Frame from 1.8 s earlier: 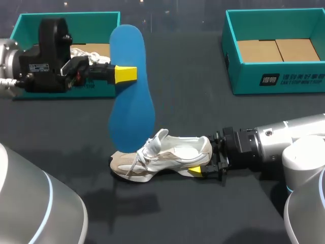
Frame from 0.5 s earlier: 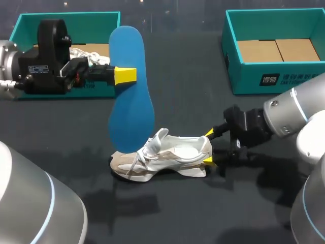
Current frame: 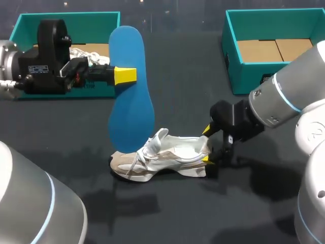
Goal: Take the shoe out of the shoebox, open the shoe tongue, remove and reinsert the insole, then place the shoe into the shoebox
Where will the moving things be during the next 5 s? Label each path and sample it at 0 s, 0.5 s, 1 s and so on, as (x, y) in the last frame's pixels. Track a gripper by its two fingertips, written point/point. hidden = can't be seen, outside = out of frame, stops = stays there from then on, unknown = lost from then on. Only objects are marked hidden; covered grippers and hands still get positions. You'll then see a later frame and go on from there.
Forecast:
white and beige sneaker: (162, 158) (162, 158) (162, 158) (162, 158) (162, 158) (162, 158) (162, 158) (162, 156) (161, 154) (160, 147) (163, 144)
robot's right gripper: (203, 162)/(204, 139) (195, 158)/(196, 135) (190, 157)/(192, 134) (187, 150)/(188, 126) (183, 143)/(184, 121) (179, 148)/(179, 127) (176, 152)/(176, 133) (176, 153)/(176, 144) (175, 150)/(175, 149) (176, 143)/(176, 142) (175, 140)/(175, 139)

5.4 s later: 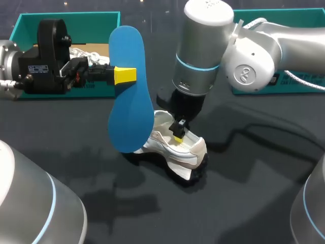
white and beige sneaker: (166, 141) (171, 138) (175, 136) (176, 136) (177, 137) (176, 139) stops
blue and black insole: (131, 91) (131, 91) (131, 91) (131, 91) (131, 91) (131, 91) (131, 91) (131, 91) (131, 91) (131, 91) (135, 83)
robot's right gripper: (178, 142)/(178, 142) (183, 143)/(184, 143) (188, 142)/(189, 142) (187, 144)/(189, 144) (188, 147)/(189, 147) (187, 149)/(189, 149) (178, 147)/(192, 148) (183, 140)/(206, 144) (188, 123)/(206, 132) (202, 117)/(213, 130) (210, 108)/(217, 124)

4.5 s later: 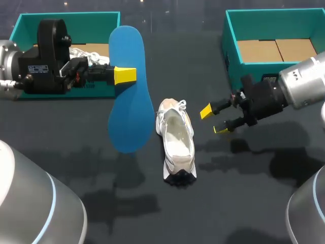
blue and black insole: (131, 91) (135, 83) (140, 75) (144, 68) (156, 68) (167, 68) (173, 68) (182, 66) (187, 70) (190, 74) (193, 77)
robot's left gripper: (136, 74)/(136, 74) (137, 72)/(137, 73) (142, 67)/(142, 68) (151, 70)/(151, 72) (161, 75)/(161, 77) (176, 81)/(176, 83) (184, 87)/(184, 88) (191, 80)/(191, 81) (197, 85)/(197, 86) (201, 89)/(200, 90) (203, 91)/(203, 92)
robot's right gripper: (202, 117)/(213, 130) (210, 108)/(217, 124) (213, 97)/(215, 115) (219, 78)/(217, 100) (221, 71)/(218, 94) (222, 62)/(218, 86) (215, 55)/(212, 77) (213, 55)/(209, 76) (201, 60)/(196, 81) (195, 59)/(192, 80) (192, 64)/(191, 81)

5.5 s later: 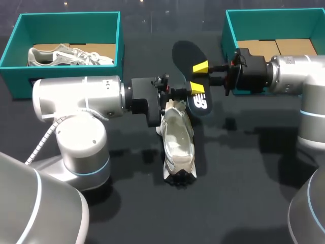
blue and black insole: (193, 77) (194, 77) (194, 78) (194, 84) (193, 87) stops
robot's left gripper: (203, 91)/(203, 92) (203, 93)/(203, 95) (193, 76)/(189, 93) (170, 69)/(163, 85) (166, 62)/(158, 81) (183, 40)/(163, 58) (193, 10)/(169, 31) (204, 1)/(174, 16) (222, 10)/(189, 21) (222, 23)/(190, 25) (220, 25)/(189, 24)
robot's right gripper: (193, 70)/(192, 78) (192, 74)/(191, 75) (193, 76)/(193, 77) (192, 83)/(192, 84) stops

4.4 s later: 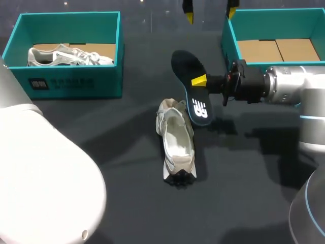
blue and black insole: (193, 87) (193, 87) (193, 87) (193, 87) (193, 87) (193, 87) (193, 87) (193, 88) (190, 91) (188, 94) (184, 96)
robot's left gripper: (225, 19)/(192, 23) (220, 26)/(189, 24) (212, 31)/(179, 31) (201, 31)/(167, 37) (180, 54)/(148, 62) (173, 59)/(147, 74) (166, 65)/(147, 86) (166, 75)/(154, 98) (166, 68)/(162, 91) (170, 66)/(167, 89) (177, 73)/(174, 89)
robot's right gripper: (191, 84)/(191, 85) (191, 84)/(191, 85) (191, 84)/(191, 85) (191, 84)/(191, 85) (191, 84)/(191, 85) (191, 84)/(191, 85) (191, 84)/(191, 85) (191, 84)/(191, 85) (189, 89)/(188, 90) (187, 95)/(187, 96) (182, 92)/(182, 93)

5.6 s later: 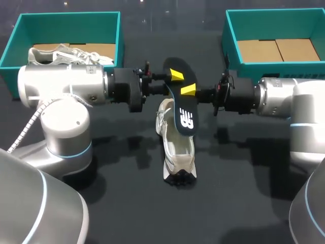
blue and black insole: (183, 96) (183, 94) (176, 98) (169, 103) (161, 108) (164, 116) (160, 126) (157, 132) (158, 142) (158, 144) (162, 144)
robot's left gripper: (182, 79)/(181, 87) (184, 85)/(184, 86) (182, 85)/(182, 86) (173, 98)/(173, 99) (164, 97)/(163, 99) (163, 103)/(162, 104) (167, 117)/(167, 119) (162, 118)/(162, 120) (166, 132)/(166, 134) (165, 136)/(165, 138) (169, 143)/(169, 145)
robot's right gripper: (180, 92)/(180, 94) (181, 91)/(181, 93) (189, 90)/(187, 102) (197, 92)/(195, 109) (207, 99)/(204, 109) (227, 117)/(223, 115) (239, 132)/(232, 123) (241, 141)/(235, 129) (238, 156)/(234, 138) (236, 159)/(231, 139) (228, 166)/(224, 143)

